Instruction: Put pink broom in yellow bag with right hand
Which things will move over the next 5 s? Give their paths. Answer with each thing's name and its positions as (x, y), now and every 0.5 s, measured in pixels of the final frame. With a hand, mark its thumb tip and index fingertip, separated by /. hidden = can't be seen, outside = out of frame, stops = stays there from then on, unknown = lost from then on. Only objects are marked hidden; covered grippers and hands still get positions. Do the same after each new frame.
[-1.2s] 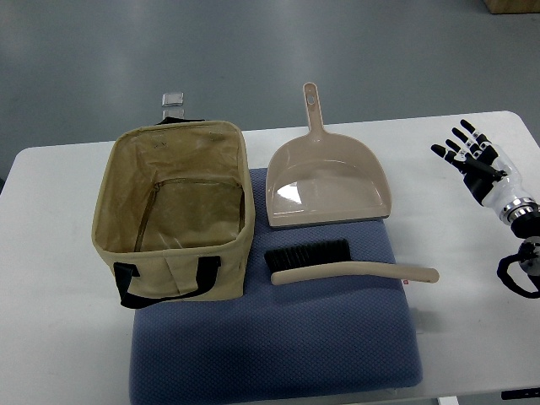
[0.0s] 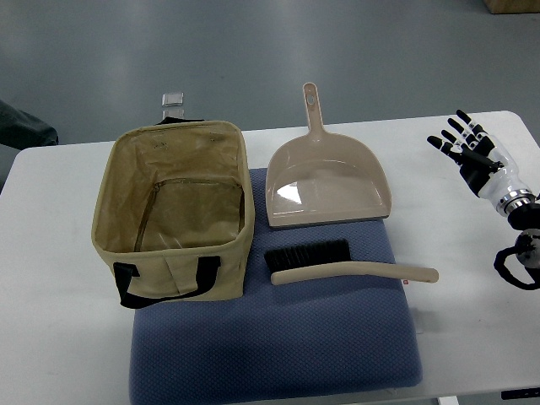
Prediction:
white and black robot hand: (442, 149)/(428, 139) (423, 178)/(407, 136) (403, 207)/(386, 133) (412, 261)/(370, 195) (410, 278)/(368, 229) (404, 289)/(364, 254) (386, 281)/(352, 246) (384, 282)/(353, 251) (387, 286)/(358, 258) (383, 285)/(359, 264) (382, 285)/(360, 266)

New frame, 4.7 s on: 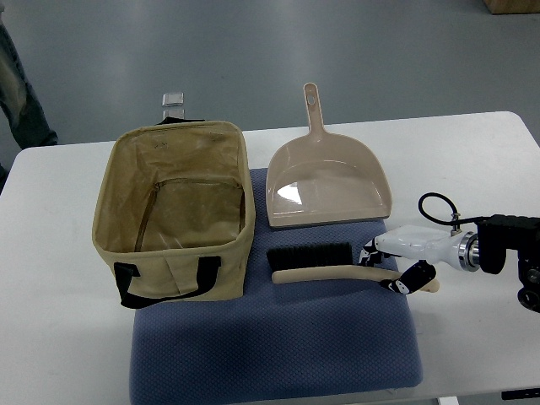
pink hand broom with black bristles: (341, 268) (342, 270) (349, 255) (355, 224) (319, 182) (282, 140) (251, 140) (223, 166) (196, 192) (200, 191) (200, 191)
white and black robot hand: (381, 283)/(359, 265) (382, 286)/(360, 267) (386, 256)/(371, 245) (391, 228)/(377, 216) (358, 179)/(341, 167) (324, 129)/(306, 118) (298, 117)/(273, 106) (275, 130)/(242, 115) (254, 142)/(211, 124) (298, 68)/(268, 30) (379, 81)/(372, 40)

